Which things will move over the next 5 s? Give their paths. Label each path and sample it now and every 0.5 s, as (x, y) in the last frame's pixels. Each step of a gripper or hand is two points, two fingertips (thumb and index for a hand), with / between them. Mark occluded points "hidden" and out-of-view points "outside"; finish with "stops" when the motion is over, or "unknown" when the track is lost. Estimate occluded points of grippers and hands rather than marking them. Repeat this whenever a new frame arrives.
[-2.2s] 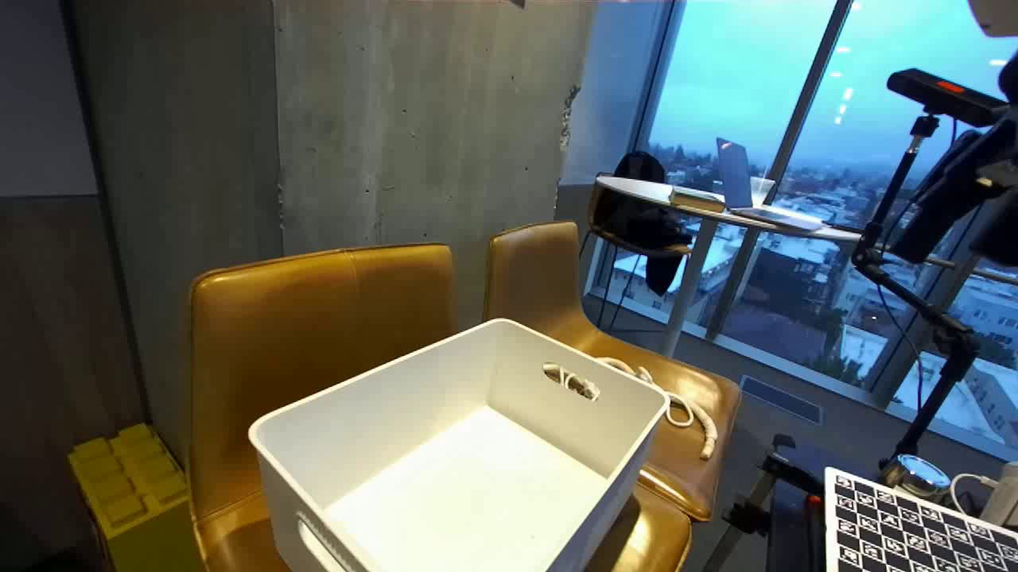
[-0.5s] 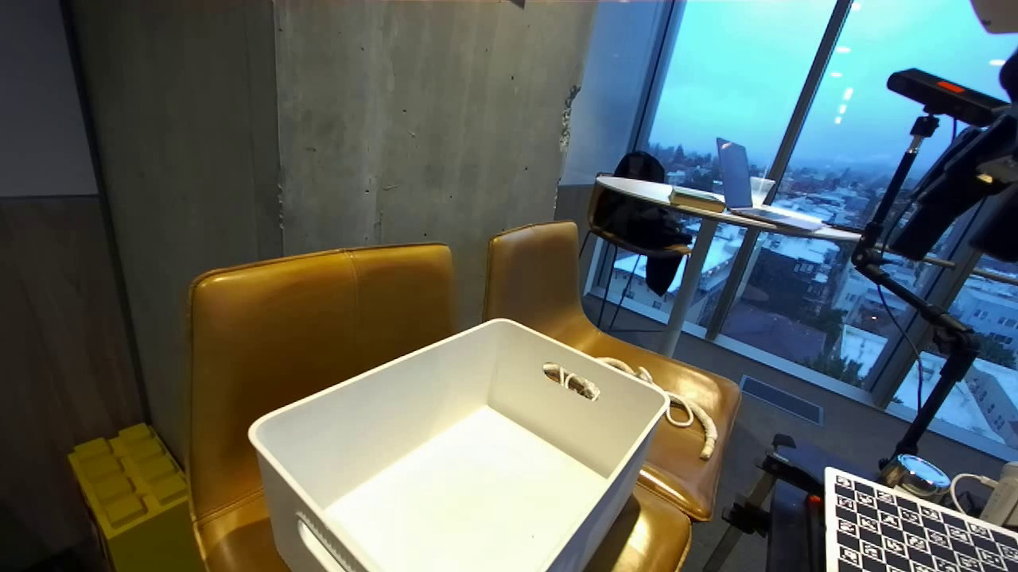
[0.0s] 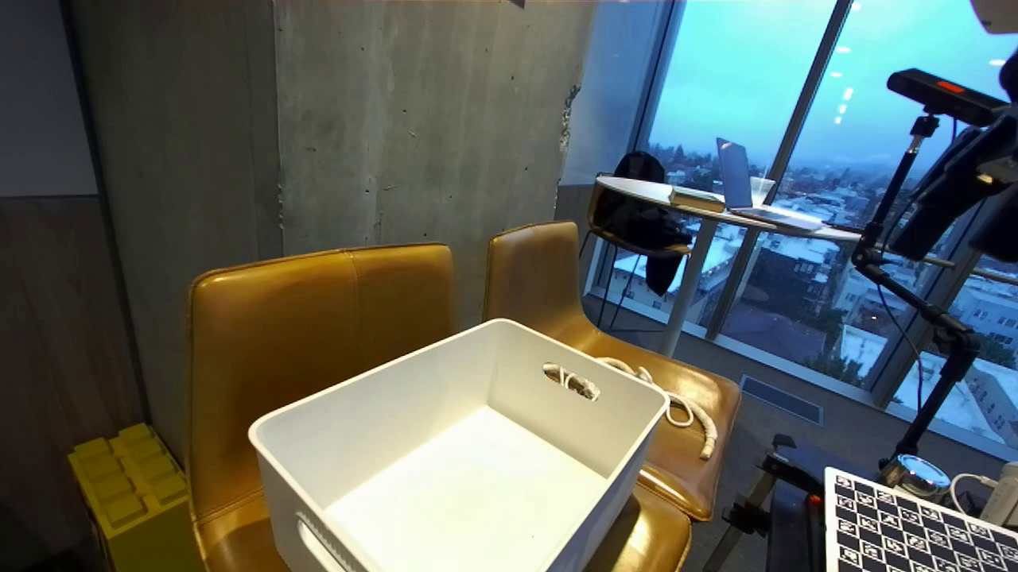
thick twisted white rope: (646, 397) (646, 397) (646, 397) (646, 397) (646, 397) (646, 397) (648, 399) (652, 404) (655, 405) (653, 390) (645, 357)
human hand: outside outside outside outside (1012, 351)/(1000, 359) (1007, 356)/(992, 365) (1005, 361)/(987, 372) (1007, 363)/(989, 374) (1009, 357)/(992, 368) (1011, 329)/(995, 338) (1010, 306)/(997, 312)
gripper: (905, 255)/(985, 256) (863, 285)/(903, 299) (814, 309)/(824, 324) (766, 327)/(767, 342) (749, 359)/(746, 375) (741, 382)/(735, 402) (719, 399)/(711, 420) (707, 416)/(699, 433) (701, 429)/(699, 434) (691, 401)/(690, 403) (681, 349)/(679, 350)

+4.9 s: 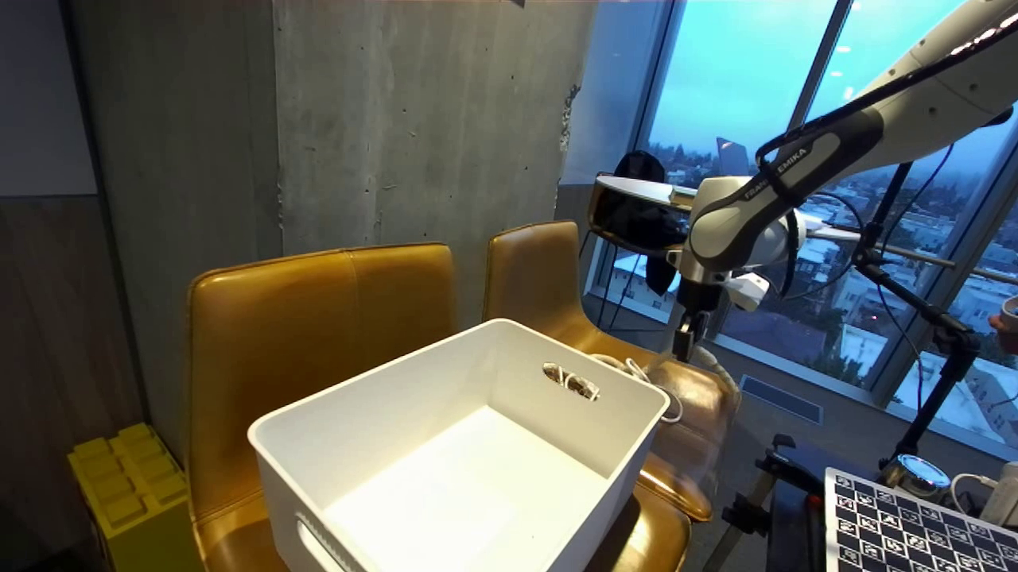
thick twisted white rope: (649, 367) (634, 328) (609, 287) (591, 254) (563, 219) (525, 174) (383, 232) (475, 257) (495, 399) (478, 487) (478, 487)
human hand: (1008, 313)/(993, 321) (1014, 286)/(1007, 288) outside outside outside outside outside outside outside outside outside
gripper: (684, 363)/(683, 365) (666, 304)/(665, 306) (642, 234)/(641, 235) (622, 171)/(621, 172) (588, 153)/(587, 154) outside outside (568, 41)/(567, 41) (584, 130)/(584, 131) (607, 185)/(605, 196) (650, 243)/(649, 267)

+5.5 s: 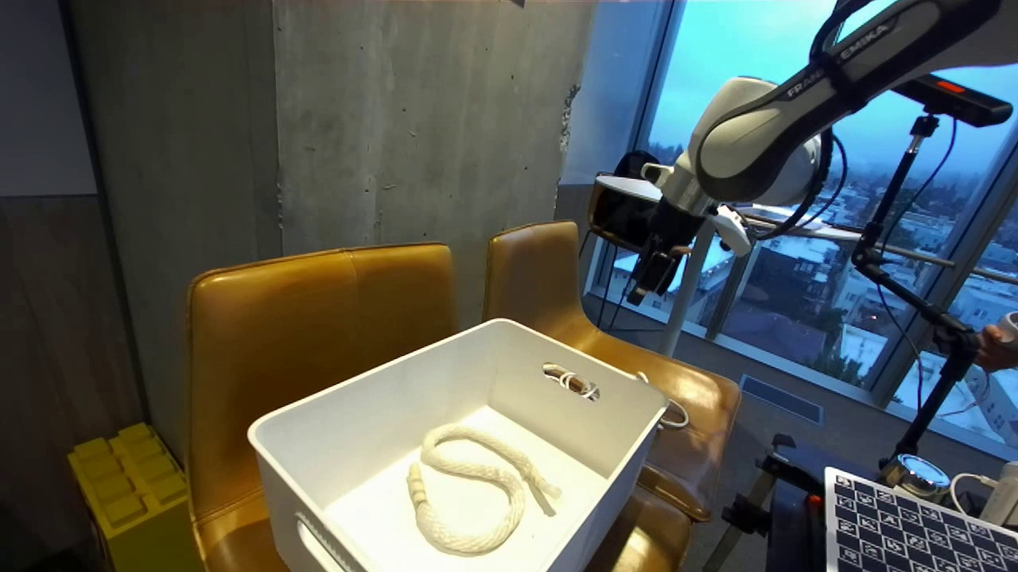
human hand: (1007, 331)/(983, 334) (989, 346)/(964, 353) (979, 362)/(951, 368) (975, 371)/(946, 377) (974, 374)/(946, 382) (975, 375)/(947, 383) (981, 371)/(954, 380) (993, 365)/(964, 374) (1000, 360)/(969, 370) stops
gripper: (635, 280)/(633, 303) (602, 316)/(597, 339) (580, 336)/(572, 358) (568, 358)/(558, 380) (563, 369)/(555, 384) (562, 370)/(560, 373) (560, 370)/(556, 378) (555, 361)/(548, 383) (556, 355)/(548, 381) (579, 348)/(572, 373) (584, 363)/(577, 386)

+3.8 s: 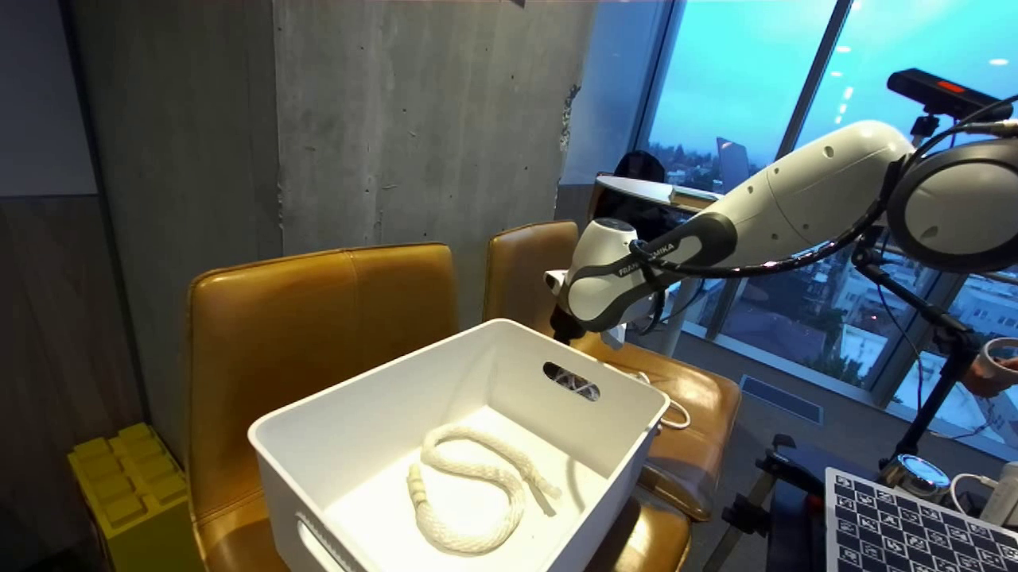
braided white rope: (608, 392) (611, 394) (614, 395) (616, 396) (619, 396) (624, 396) (622, 392) (605, 372) (577, 318) (592, 250) (583, 199)
gripper: (553, 356)/(545, 381) (571, 350)/(563, 376) (583, 360)/(577, 381) (580, 360)/(573, 382) (578, 367)/(575, 375) (588, 370)/(586, 377) (586, 372)/(585, 374) (572, 333)/(571, 335) (579, 267)/(579, 270) (620, 183)/(619, 186) (602, 85)/(601, 87)

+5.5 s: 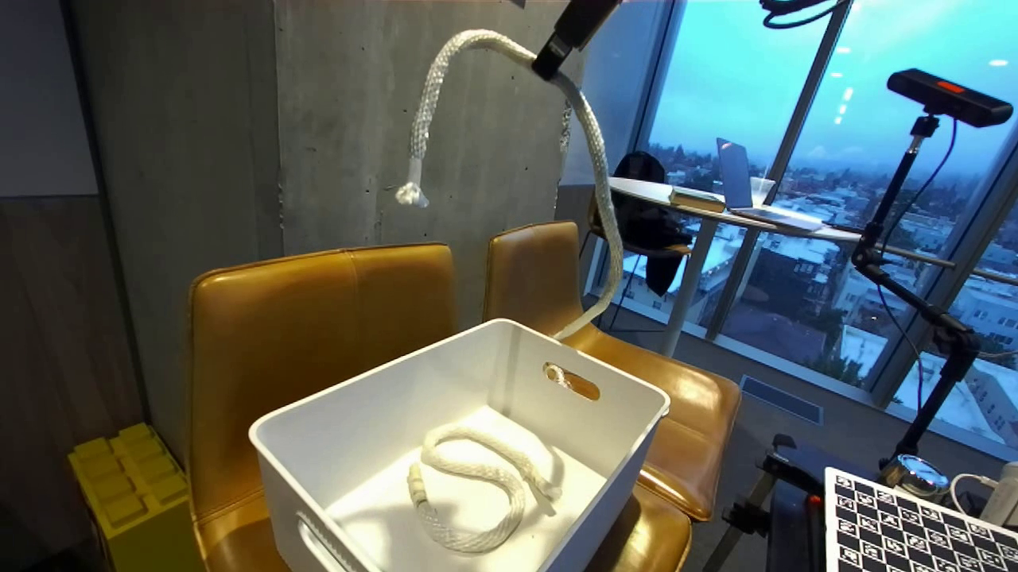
braided white rope: (534, 172) (501, 225) (444, 232) (393, 253) (387, 308) (430, 380) (457, 451) (449, 510) stops
gripper: (540, 72)/(539, 75) (505, 145)/(504, 148) (453, 166)/(451, 170) (385, 101)/(382, 105) (406, 206)/(403, 212) (448, 295)/(447, 301) (475, 331)/(473, 345) (524, 300)/(520, 337) (588, 290)/(585, 324) (624, 309)/(622, 337) (626, 319)/(623, 345)

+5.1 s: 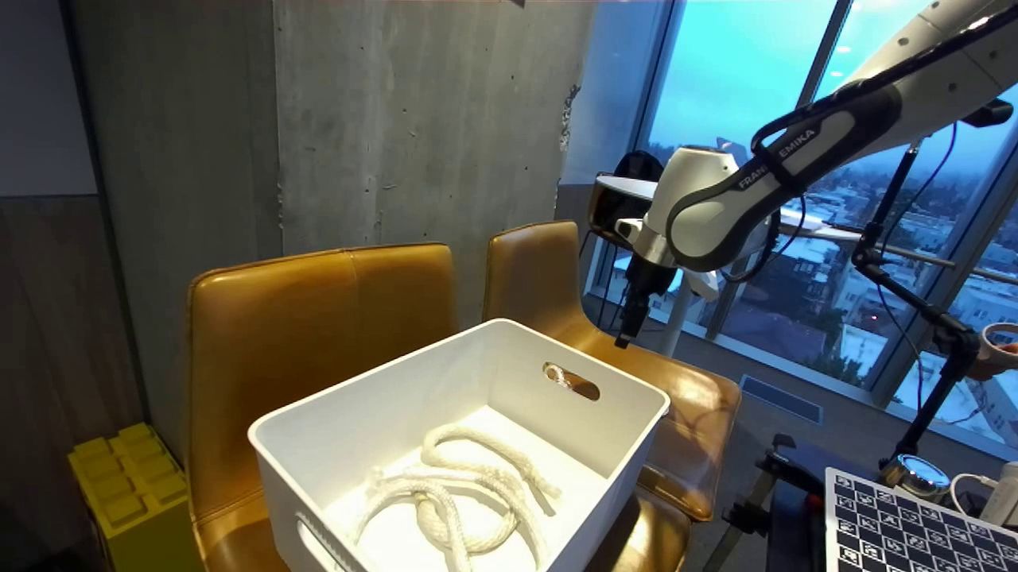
thin white cord: (595, 399) (595, 399) (595, 399) (595, 398) (596, 388) (596, 376) (590, 339) (585, 292) (583, 249) (586, 229) (574, 199)
human hand: (1002, 343)/(974, 353) (996, 349)/(968, 359) (990, 355)/(962, 365) (985, 361)/(956, 370) outside outside outside outside outside outside outside
gripper: (624, 320)/(621, 345) (612, 331)/(606, 356) (604, 348)/(598, 372) (599, 362)/(596, 373) (599, 367)/(599, 368) (590, 325)/(590, 326) (586, 269)/(585, 270) (580, 190)/(580, 191) (591, 77)/(591, 78) (591, 58)/(591, 59) outside

